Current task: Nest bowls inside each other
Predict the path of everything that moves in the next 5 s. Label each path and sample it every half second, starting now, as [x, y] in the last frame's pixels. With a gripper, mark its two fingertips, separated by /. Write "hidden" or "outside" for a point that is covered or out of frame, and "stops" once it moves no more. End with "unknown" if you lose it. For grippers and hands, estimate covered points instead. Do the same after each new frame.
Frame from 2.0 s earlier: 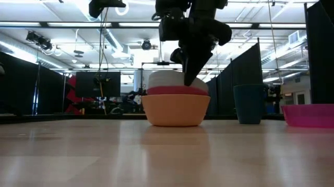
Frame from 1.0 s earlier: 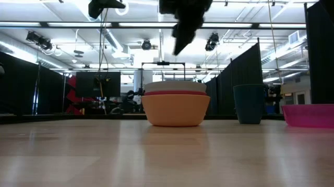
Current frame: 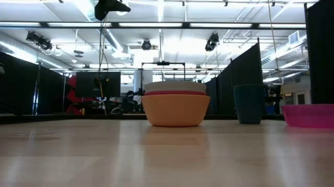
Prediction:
dark blue bowl: hidden hidden hidden hidden hidden [333, 48] [232, 15] [192, 28] [183, 60] [179, 80] [180, 79]
robot's right gripper: outside outside outside outside outside outside [232, 36]/[232, 36] [201, 44]/[201, 44] [191, 66]/[191, 66] [188, 81]/[188, 81] [190, 84]/[190, 84]

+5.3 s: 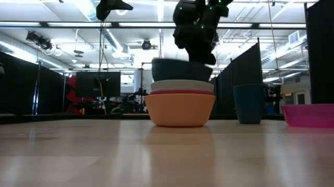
orange bowl: [180, 110] [183, 110] [187, 110] stops
dark blue bowl: [182, 76] [184, 80] [187, 84] [186, 89] stops
robot's left gripper: [134, 9]/outside [137, 14]/[139, 5] [139, 12]/[142, 2] [140, 11]/[142, 1] [139, 11]/[142, 1] [139, 11]/[142, 2] [138, 14]/[140, 5] stops
robot's right gripper: [190, 76]/[190, 76] [198, 73]/[198, 73] [194, 83]/[194, 83] [192, 86]/[192, 86] [197, 76]/[198, 78] [219, 59]/[221, 62] [242, 49]/[243, 53] [288, 61]/[288, 66] [314, 81]/[315, 88] outside [331, 107]/[330, 108]

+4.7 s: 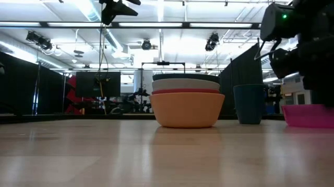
translucent pink bowl: [318, 116] [327, 115] [276, 73] [222, 36] [193, 51] [187, 57] [187, 59] [191, 76] [191, 84] [188, 84] hidden
robot's right gripper: outside/[333, 110] [329, 105]/[329, 105] [269, 54]/[269, 54] [222, 17]/[222, 17] [195, 30]/[195, 30] [191, 43]/[191, 43] [194, 47]/[194, 47] [199, 57]/[199, 57] [200, 73]/[200, 73] [193, 70]/[193, 70] [194, 64]/[193, 66]

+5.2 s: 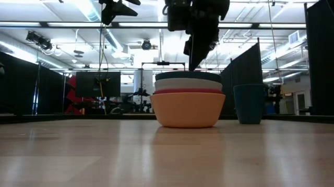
dark teal cup: [249, 104] [249, 104] [249, 104] [249, 104] [251, 104] [252, 104] [250, 93] [248, 78] [250, 75] [250, 89] [251, 97]
robot's right gripper: [195, 59]/[194, 63] [212, 48]/[211, 54] [233, 51]/[232, 56] [248, 63]/[248, 68] [249, 80]/[250, 84] [252, 94]/[254, 97] [246, 84]/[246, 85] [248, 63]/[248, 63] [250, 65]/[250, 65] [253, 77]/[253, 77] [254, 86]/[254, 86]

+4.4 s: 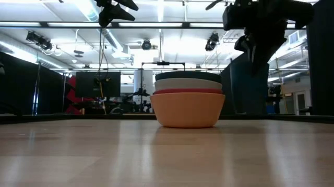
dark teal cup: [250, 88] [251, 96] [251, 102] [247, 101] [245, 101] stops
robot's left gripper: [135, 19]/[138, 11] [135, 19]/[138, 10] [135, 19]/[138, 10] [135, 19]/[138, 10] [135, 19]/[138, 10] [135, 19]/[138, 10] [127, 22]/[128, 12] [52, 21]/[42, 2] outside outside outside
robot's right gripper: [252, 75]/[252, 75] [254, 84]/[254, 84] [251, 89]/[251, 89] [248, 89]/[247, 90] [248, 88]/[246, 89] [248, 78]/[244, 81] [241, 55]/[241, 61] [236, 42]/[239, 47] stops

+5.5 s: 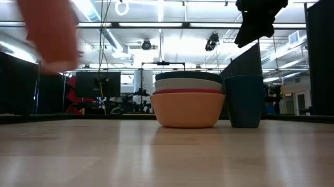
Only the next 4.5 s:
coral red cup: [51, 30] [81, 51] [112, 73] [121, 89] [125, 86] [126, 94] [127, 101] [134, 101] stops
robot's left gripper: [38, 41]/[38, 41] [104, 35]/[104, 35] [113, 65]/[113, 65] [122, 82]/[122, 82] [127, 82]/[127, 82] [135, 82]/[135, 82] [130, 93]/[130, 93] [135, 94]/[135, 94] stops

